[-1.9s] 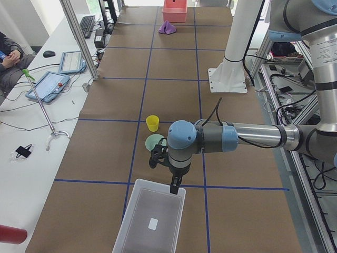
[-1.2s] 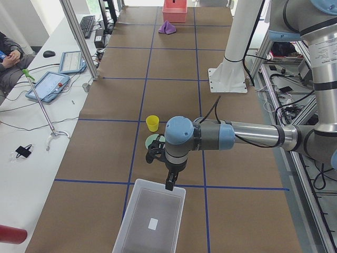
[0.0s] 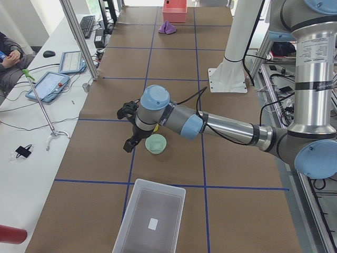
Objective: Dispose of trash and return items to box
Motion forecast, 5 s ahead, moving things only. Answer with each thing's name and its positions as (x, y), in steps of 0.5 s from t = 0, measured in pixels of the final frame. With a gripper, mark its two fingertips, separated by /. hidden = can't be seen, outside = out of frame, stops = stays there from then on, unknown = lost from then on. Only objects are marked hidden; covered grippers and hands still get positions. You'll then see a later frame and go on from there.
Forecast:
yellow cup: (153, 123) (153, 123) (153, 123) (153, 123) (148, 127) (141, 133) (140, 166) (143, 190) (146, 203) (147, 210) (146, 210)
left gripper: (126, 152)/(127, 149) (137, 140)/(137, 137) (146, 130)/(147, 126) (146, 128)/(148, 125) (139, 132)/(141, 129) (129, 138)/(131, 135) (123, 173)/(124, 170) (124, 198)/(126, 195) (130, 211)/(132, 208) (128, 211)/(130, 208) (118, 192)/(120, 188)

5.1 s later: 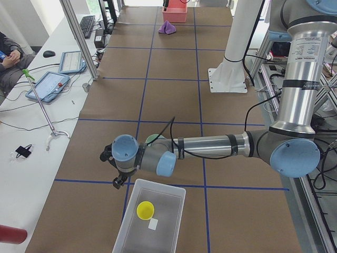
pale green bowl: (156, 144) (156, 144) (156, 144) (156, 144) hidden hidden hidden (148, 182) (149, 215) hidden hidden
left gripper: (116, 188)/(117, 184) (127, 172)/(129, 168) (138, 157)/(139, 154) (142, 155)/(144, 152) (140, 157)/(141, 155) (137, 160)/(138, 158) (133, 167)/(134, 164) (125, 191)/(127, 188) (122, 230)/(125, 227) outside outside

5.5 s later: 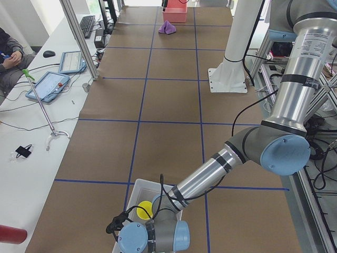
right gripper: (163, 11)/(164, 11) (163, 11)/(164, 11) (163, 11)/(164, 11) (162, 12)/(164, 12) (159, 15)/(161, 15) (161, 17)/(162, 17) (163, 19)/(164, 19) (165, 21)/(167, 21) stops

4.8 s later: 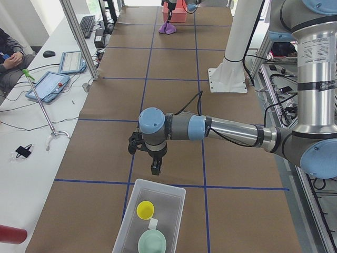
purple cloth: (167, 28) (166, 23) (167, 14) hidden hidden hidden (177, 7) (176, 9) stops
left gripper: (155, 175)/(156, 172) (156, 176)/(157, 173) (159, 178)/(160, 175) (161, 179)/(162, 176) (161, 178)/(162, 175) stops
right gripper: (167, 22)/(169, 22) (166, 16)/(167, 16) outside outside outside outside outside outside outside outside (173, 5)/(174, 5)

